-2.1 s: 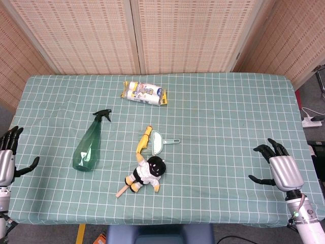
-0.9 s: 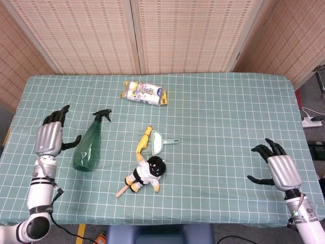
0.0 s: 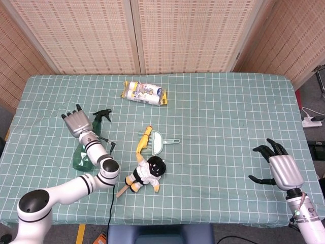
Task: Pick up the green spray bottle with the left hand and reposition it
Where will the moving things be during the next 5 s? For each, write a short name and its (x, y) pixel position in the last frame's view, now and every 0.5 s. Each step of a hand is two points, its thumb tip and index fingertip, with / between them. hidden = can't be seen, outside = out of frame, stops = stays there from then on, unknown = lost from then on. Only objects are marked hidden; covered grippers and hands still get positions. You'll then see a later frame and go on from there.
green spray bottle: (90, 144) (90, 144) (90, 144) (90, 144) (90, 144) (90, 144) (89, 138) (86, 121) (86, 100) (90, 87) (86, 83)
left robot hand: (90, 125)/(78, 105) (110, 124)/(96, 105) (107, 128)/(90, 108) (100, 132)/(83, 116) (101, 133)/(85, 117) (99, 135)/(83, 120) (98, 130)/(81, 114) (96, 114)/(76, 99) (93, 93)/(73, 80) (93, 79)/(72, 66) (91, 77)/(71, 63)

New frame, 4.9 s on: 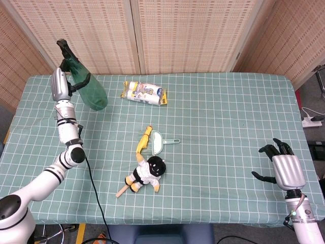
green spray bottle: (85, 81) (90, 93) (89, 100) (90, 103) (94, 109) (98, 115) (99, 120) (99, 121) (98, 123) (99, 126) (104, 130)
left robot hand: (89, 74)/(68, 60) (95, 89)/(84, 71) (91, 96)/(80, 78) (91, 100)/(81, 81) (96, 107)/(87, 87) (100, 114)/(93, 95) (101, 119)/(94, 100) (98, 120)/(84, 93) (95, 121)/(80, 92) (97, 126)/(85, 95) (105, 130)/(98, 98)
right robot hand: (252, 172)/(259, 151) (253, 173)/(259, 151) (253, 173)/(259, 152) (253, 174)/(260, 153) (256, 175)/(264, 154) (257, 175)/(265, 155) (257, 175)/(266, 155) (257, 175)/(265, 154) (256, 174)/(264, 153) (254, 174)/(261, 153) (252, 173)/(259, 152)

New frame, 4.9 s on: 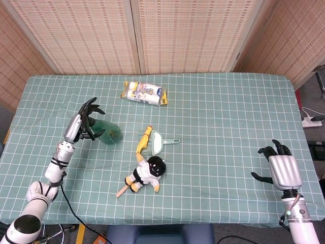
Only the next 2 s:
green spray bottle: (103, 131) (108, 126) stops
left robot hand: (104, 130)/(96, 98) (111, 128)/(104, 97) (109, 126)/(102, 94) (104, 135)/(100, 99) (89, 136)/(84, 101)

